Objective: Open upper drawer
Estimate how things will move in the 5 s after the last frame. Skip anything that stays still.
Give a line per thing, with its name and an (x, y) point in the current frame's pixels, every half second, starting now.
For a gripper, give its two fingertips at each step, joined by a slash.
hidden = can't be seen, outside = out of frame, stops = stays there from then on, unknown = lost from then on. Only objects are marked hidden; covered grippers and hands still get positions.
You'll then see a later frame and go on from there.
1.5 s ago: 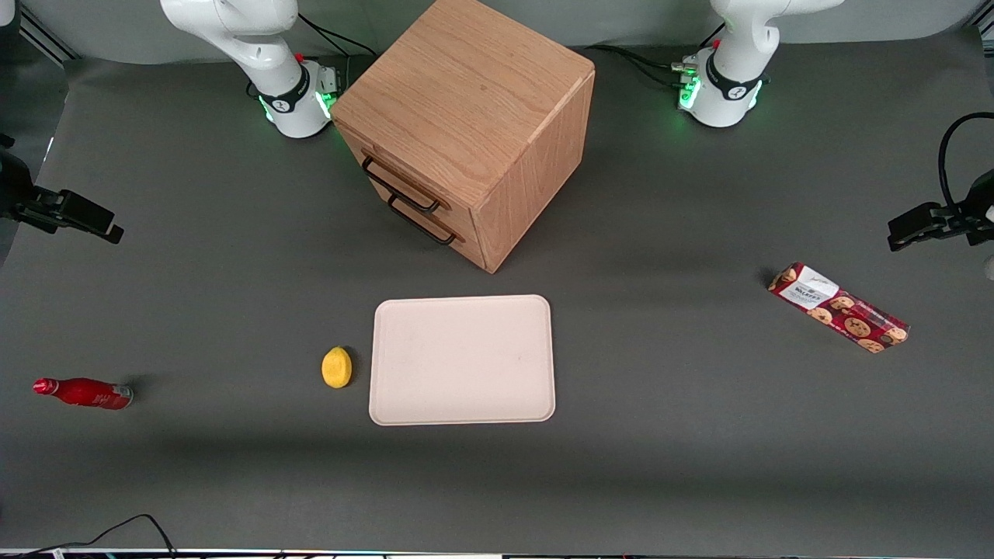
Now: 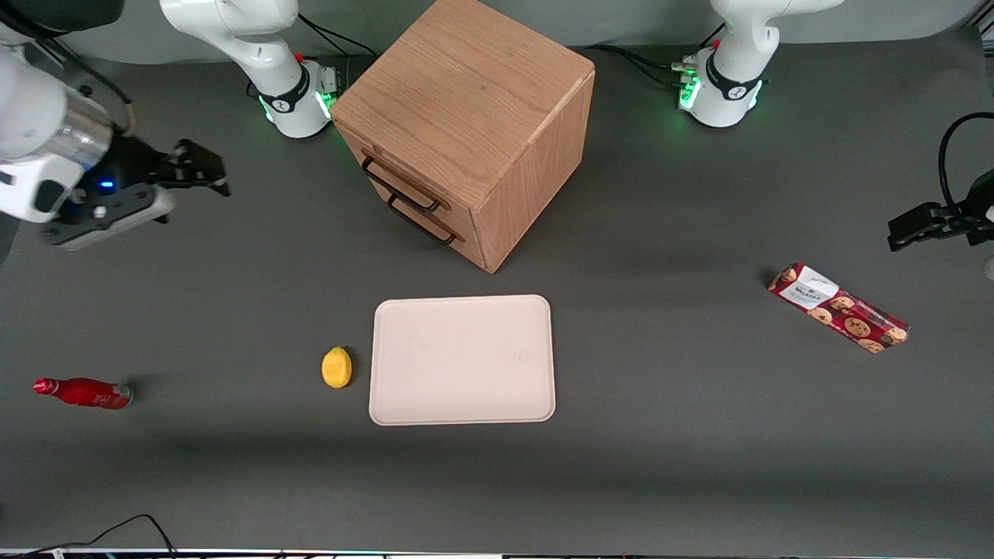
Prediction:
wooden upper drawer with black handle: (452, 137) (452, 137) (452, 137) (452, 137) (452, 137) (452, 137) (448, 141) (441, 150) (432, 161) (416, 178) (403, 192)
gripper: (169, 217)/(226, 192) (271, 222)/(314, 184) (335, 226)/(371, 189) (365, 224)/(398, 188) (370, 224)/(400, 188) (373, 229)/(403, 193) (375, 233)/(405, 198) (367, 241)/(397, 205) (351, 259)/(381, 224) (332, 279)/(363, 244) (315, 296)/(346, 262)

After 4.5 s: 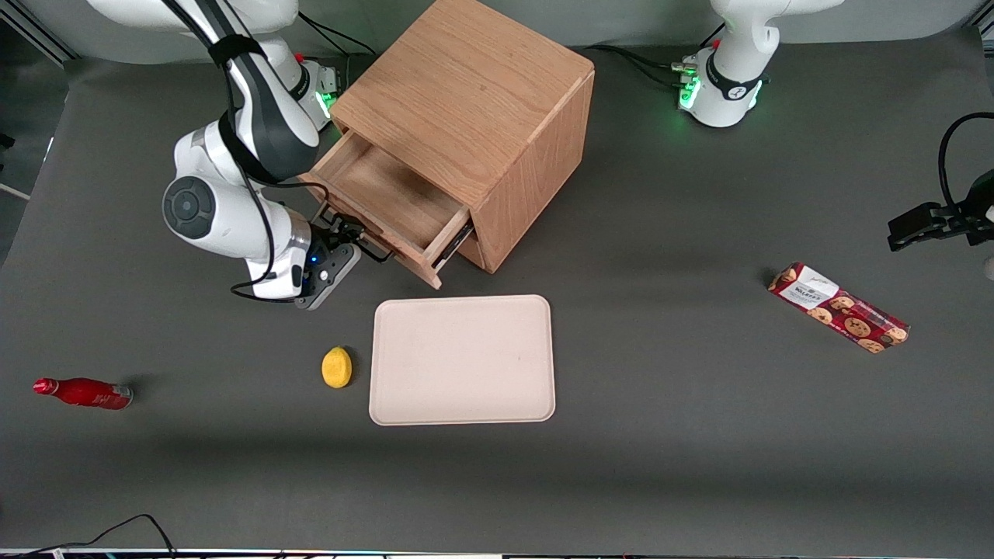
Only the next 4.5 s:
wooden upper drawer with black handle: (416, 179) (403, 192) (390, 205) (379, 216) (373, 221) (370, 225) stops
gripper: (332, 279)/(363, 244) (315, 297)/(346, 262) (297, 310)/(329, 275) (284, 321)/(317, 287) (276, 328)/(309, 293) (272, 331)/(306, 297) (268, 336)/(302, 302) (250, 333)/(286, 296) (176, 292)/(228, 263) (91, 216)/(153, 203)

